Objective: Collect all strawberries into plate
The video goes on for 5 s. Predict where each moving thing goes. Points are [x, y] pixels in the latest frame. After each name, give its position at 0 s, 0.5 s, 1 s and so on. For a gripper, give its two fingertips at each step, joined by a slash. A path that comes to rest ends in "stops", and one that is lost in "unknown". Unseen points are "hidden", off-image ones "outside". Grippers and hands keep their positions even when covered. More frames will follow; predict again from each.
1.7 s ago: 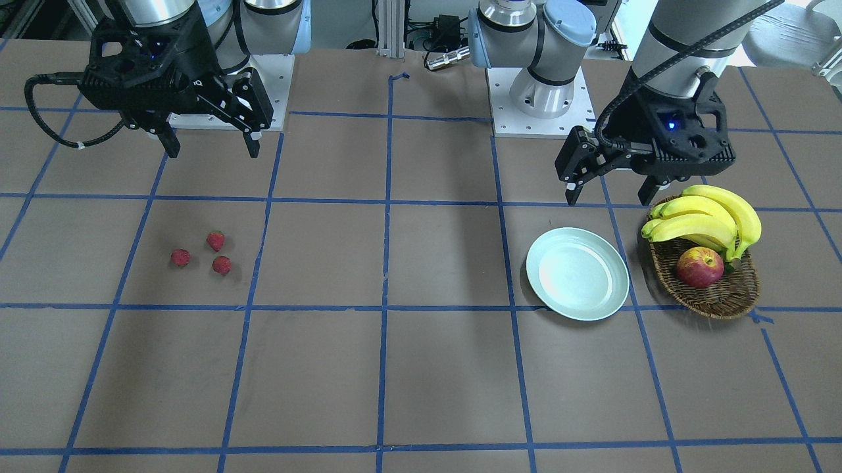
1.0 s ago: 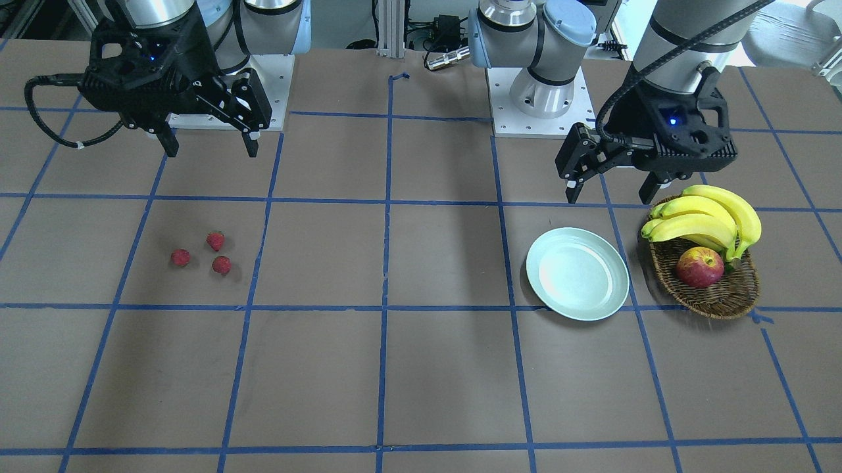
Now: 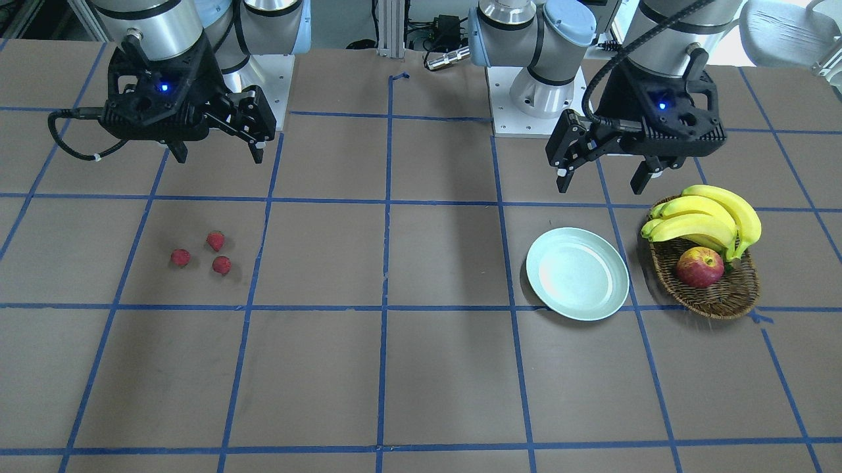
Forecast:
red strawberry: [222, 265] [222, 265] [222, 265] [222, 265] [222, 265] [222, 265] [224, 267] [225, 269] [298, 270] [373, 270] [397, 272]
robot's left gripper: [630, 191]/[563, 190] [616, 182]/[548, 179] [612, 181]/[544, 178] [614, 189]/[546, 185] [614, 190]/[545, 185] [605, 192]/[539, 189] [608, 193]/[542, 190] [608, 193]/[543, 191] [611, 190]/[545, 188] [614, 192]/[549, 190] [619, 191]/[554, 190]
robot's right gripper: [258, 159]/[188, 159] [258, 173]/[187, 173] [267, 195]/[203, 194] [271, 239]/[217, 239] [255, 263]/[206, 267] [251, 263]/[208, 268] [244, 264]/[209, 268] [237, 269]/[221, 270] [297, 273]/[282, 272] [388, 269]/[373, 266] [414, 274]/[400, 271]

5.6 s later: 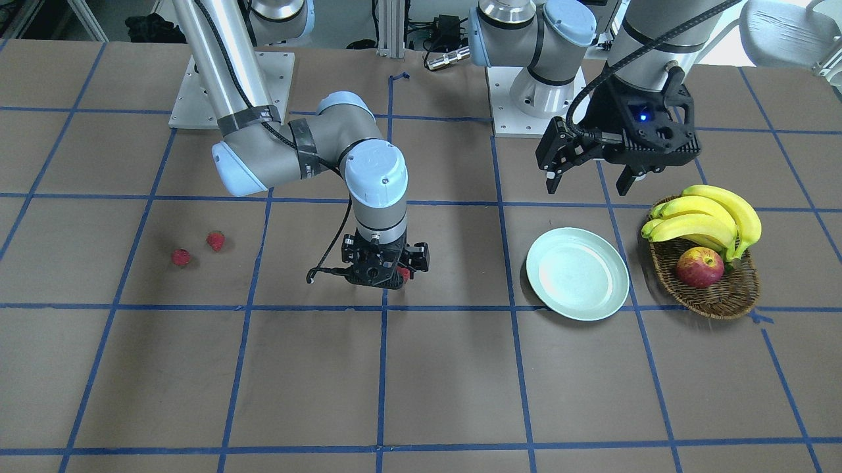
red strawberry: [403, 275] [403, 275] [403, 275] [403, 275] hidden hidden hidden hidden hidden hidden [570, 288]
red strawberry: [216, 240] [216, 240] [216, 240] [216, 240] [216, 240] [216, 242] [226, 248] [304, 257] [382, 266] [420, 270] [428, 273]
robot's left gripper: [616, 191]/[552, 190] [575, 199]/[518, 201] [483, 246]/[432, 252] [426, 263]/[380, 272] [425, 272]/[383, 282] [417, 274]/[391, 280] [427, 280]/[411, 283] [509, 291]/[492, 292] [575, 292]/[559, 292] [582, 291]/[566, 289] [606, 293]/[567, 288]
robot's right gripper: [410, 274]/[366, 268] [334, 263]/[287, 257] [269, 245]/[222, 239] [238, 242]/[193, 239] [236, 242]/[198, 239] [225, 244]/[210, 242] [235, 249]/[220, 248] [301, 250]/[285, 247] [391, 262]/[377, 257] [442, 277]/[429, 270] [445, 277]/[422, 267]

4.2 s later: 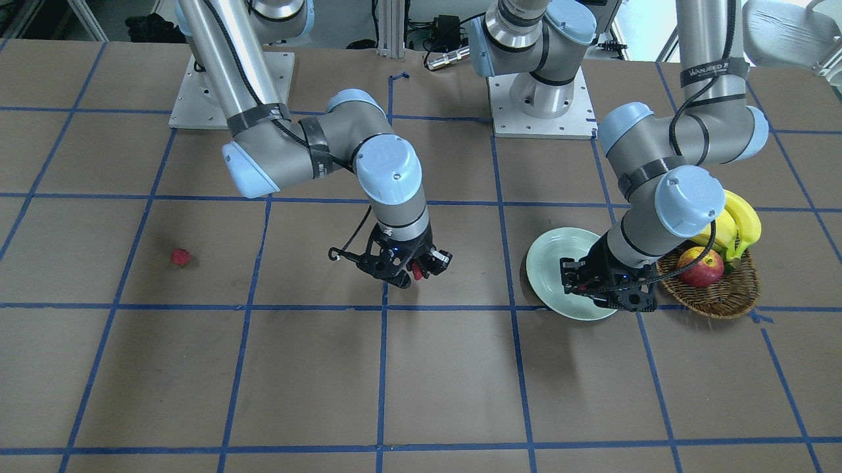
red strawberry: [416, 269] [424, 271] [432, 273] hidden hidden hidden hidden hidden hidden [587, 292] [597, 290]
red strawberry: [180, 258] [180, 258] [180, 258] hidden hidden hidden [180, 258] [180, 258] [179, 258] [178, 259] [216, 259]
robot's left gripper: [581, 292]/[566, 290] [584, 291]/[567, 289] [610, 289]/[563, 285] [522, 274]/[474, 278] [444, 268]/[398, 272] [443, 277]/[400, 279] [435, 278]/[412, 278] [452, 288]/[436, 288] [519, 293]/[502, 293] [588, 293]/[571, 292] [609, 289]/[593, 287]
robot's right gripper: [425, 272]/[411, 266] [441, 276]/[428, 270] [444, 276]/[408, 264] [361, 270]/[314, 261] [248, 264]/[198, 263] [177, 261]/[126, 263] [180, 256]/[131, 259] [197, 252]/[152, 255] [198, 254]/[166, 256] [191, 257]/[175, 257] [192, 261]/[176, 260]

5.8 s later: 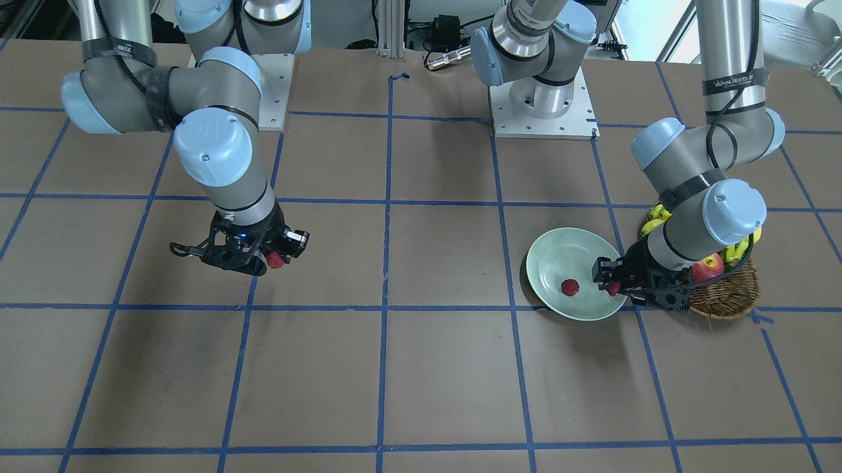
red strawberry: [274, 260] [334, 265] [394, 270] [426, 272] [426, 272] [426, 272] hidden hidden hidden hidden hidden
robot's left gripper: [613, 289]/[598, 287] [625, 290]/[600, 287] [641, 287]/[598, 282] [643, 276]/[598, 271] [618, 270]/[572, 267] [519, 269]/[470, 270] [456, 270]/[410, 268] [449, 274]/[408, 272] [438, 277]/[415, 276] [446, 278]/[430, 277] [546, 273]/[530, 272]
robot's right gripper: [290, 258]/[274, 255] [385, 261]/[371, 255] [434, 272]/[421, 265] [446, 273]/[417, 261] [407, 273]/[361, 258] [288, 243]/[232, 234] [244, 189]/[176, 187] [234, 164]/[159, 165] [238, 140]/[164, 141] [238, 139]/[166, 137] [237, 147]/[165, 144]

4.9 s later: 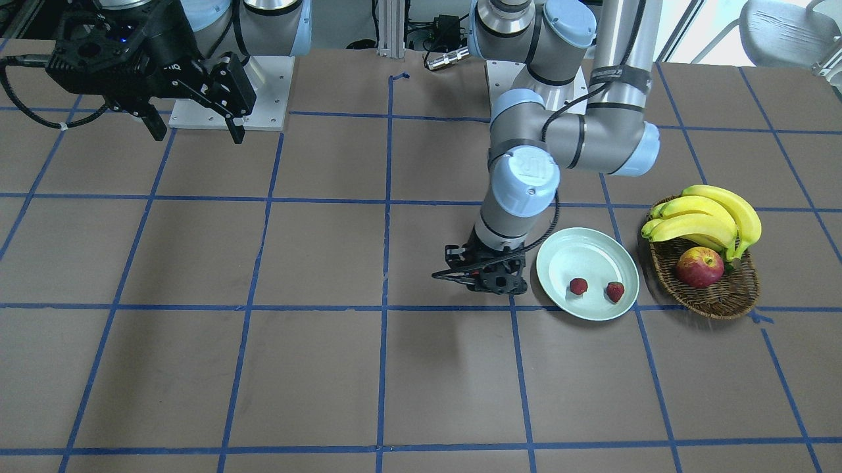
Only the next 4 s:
robot's left gripper: [527, 275]/[511, 274] [598, 275]/[582, 272] [611, 282]/[582, 277] [628, 272]/[582, 267] [640, 232]/[583, 226] [602, 190]/[541, 188] [588, 179]/[527, 178] [591, 173]/[529, 173] [593, 171]/[530, 171]

